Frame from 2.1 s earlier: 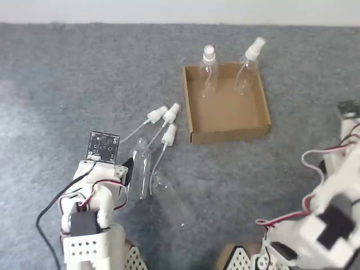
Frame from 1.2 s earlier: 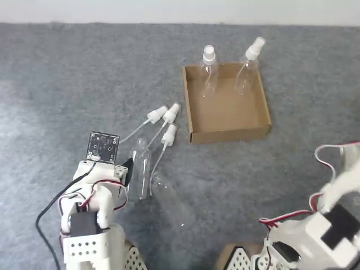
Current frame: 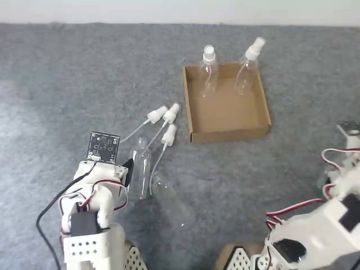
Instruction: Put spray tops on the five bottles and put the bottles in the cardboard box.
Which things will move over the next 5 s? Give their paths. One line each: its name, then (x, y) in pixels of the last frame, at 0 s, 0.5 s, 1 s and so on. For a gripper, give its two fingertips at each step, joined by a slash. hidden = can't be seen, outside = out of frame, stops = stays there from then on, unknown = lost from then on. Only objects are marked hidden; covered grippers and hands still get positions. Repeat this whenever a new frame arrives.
clear plastic bottle: (334, 172) hidden hidden hidden hidden hidden hidden hidden (350, 160) (348, 157) (347, 156)
right gripper: (331, 188)/(353, 183) (314, 176)/(336, 167) (337, 194)/(352, 176) (344, 207)/(349, 186) (335, 197)/(339, 174) (329, 192)/(341, 172) (317, 162)/(344, 160) (320, 151)/(348, 155) (327, 145)/(353, 151) (326, 144)/(352, 150) (336, 146)/(358, 155)

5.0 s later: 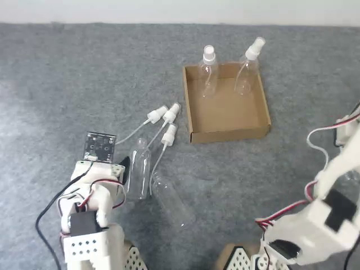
clear plastic bottle: (139, 169) (139, 169) (144, 170) (148, 171) (150, 171) stops
clear plastic bottle: (172, 201) (172, 201) (175, 200) (177, 199) stops
left gripper: (102, 156)/(128, 156) (99, 155)/(125, 154) (107, 156)/(133, 156) (111, 158)/(137, 159) (111, 161)/(137, 163) (112, 163)/(138, 167) stops
right gripper: (336, 146)/(358, 155) (291, 163)/(310, 163) (275, 185)/(291, 183) (269, 194)/(283, 191) stops

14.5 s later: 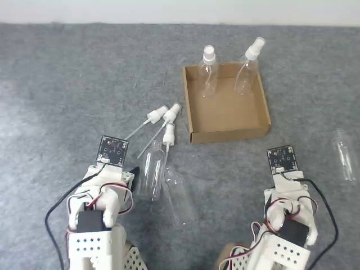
right gripper: (269, 194)/(283, 191) (269, 194)/(283, 191) (269, 194)/(283, 191) (268, 196)/(282, 193) (267, 199)/(281, 196) (274, 187)/(288, 185) (292, 169)/(309, 166) (336, 147)/(355, 148) (329, 154)/(351, 154) (321, 165)/(343, 164) (312, 171)/(333, 170)

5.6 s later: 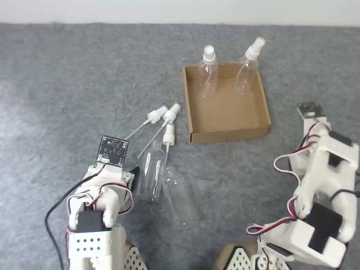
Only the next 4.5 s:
white spray top with tube: (148, 121) (148, 121) (148, 121) (148, 121) (148, 121) (146, 121) (138, 119) (105, 114) (92, 107) (92, 106)
left gripper: (112, 163)/(138, 167) (112, 163)/(138, 167) (109, 152)/(135, 156) (104, 133)/(131, 138) (109, 119)/(134, 125) (130, 114)/(146, 120) (139, 106)/(149, 112) (105, 89)/(118, 92) (77, 75)/(95, 72) (65, 87)/(83, 76)
right gripper: (301, 177)/(322, 174) (296, 169)/(318, 168) (292, 171)/(314, 168) (289, 178)/(309, 172) (285, 182)/(304, 173) (280, 182)/(298, 172) (270, 176)/(289, 165) (234, 151)/(252, 138) (168, 157)/(183, 141) (150, 173)/(164, 156)

